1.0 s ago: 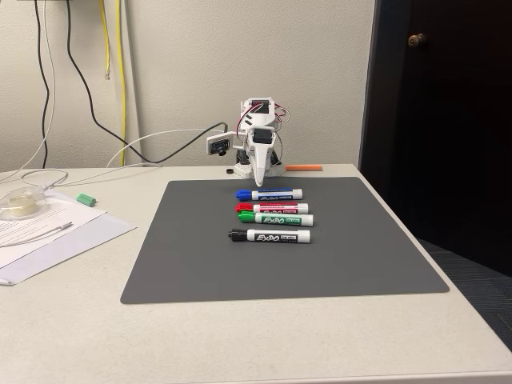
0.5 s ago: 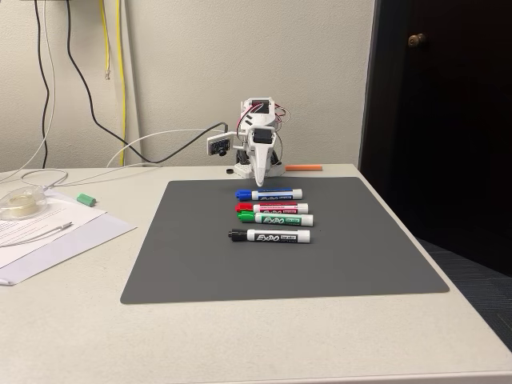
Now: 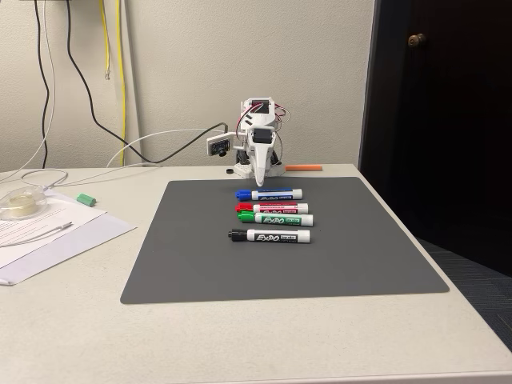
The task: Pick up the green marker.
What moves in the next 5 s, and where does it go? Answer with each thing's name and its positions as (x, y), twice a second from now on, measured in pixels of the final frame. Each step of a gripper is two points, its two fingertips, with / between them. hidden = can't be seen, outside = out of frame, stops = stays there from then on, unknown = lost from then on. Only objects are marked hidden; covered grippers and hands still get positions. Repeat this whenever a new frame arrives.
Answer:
green marker: (275, 218) (275, 218) (275, 218) (275, 218) (275, 218) (276, 216) (278, 209) (280, 202) (275, 150) (275, 119) (271, 108)
red marker: (271, 208) (271, 208) (271, 208) (271, 208) (271, 204) (270, 192) stops
white robot gripper: (260, 186)/(260, 183) (265, 182)/(265, 180) (270, 196)/(269, 191) (272, 214)/(271, 204) (272, 223)/(271, 213) (273, 221)/(272, 214) (275, 215)/(275, 208) (278, 208)/(277, 202) (271, 149)/(271, 154) (270, 115)/(270, 125) (267, 104)/(267, 115)

